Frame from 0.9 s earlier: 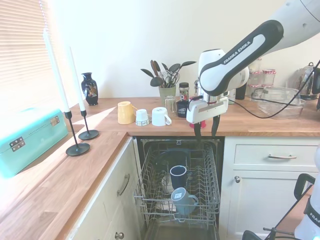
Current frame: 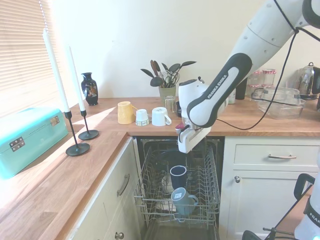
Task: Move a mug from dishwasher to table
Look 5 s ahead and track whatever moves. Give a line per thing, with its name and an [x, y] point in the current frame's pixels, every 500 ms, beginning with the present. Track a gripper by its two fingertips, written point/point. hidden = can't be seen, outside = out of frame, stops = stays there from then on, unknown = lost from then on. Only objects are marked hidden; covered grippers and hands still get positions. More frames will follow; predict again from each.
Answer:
gripper: [204, 154]/[194, 164] [198, 172]/[191, 185] [198, 185]/[192, 200] [193, 186]/[189, 200] [193, 186]/[189, 200] [184, 192]/[181, 206] [185, 192]/[181, 206] [188, 195]/[182, 208] [193, 198]/[186, 211] [192, 199]/[185, 211] [193, 200]/[188, 208]

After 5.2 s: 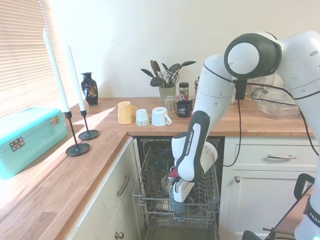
light blue-grey mug: [179, 200] [178, 200] [176, 197] [175, 187] [173, 168] [173, 144] [175, 134] [177, 126] [179, 119] stops
gripper: [192, 202]/[189, 208] [190, 205]/[188, 207] [187, 203]/[187, 204] [187, 191]/[186, 192] [184, 173]/[183, 174] [181, 151]/[181, 152] [186, 127]/[185, 128] [182, 123]/[182, 123] [186, 125]/[185, 125] [185, 126]/[184, 127] [185, 127]/[183, 127]

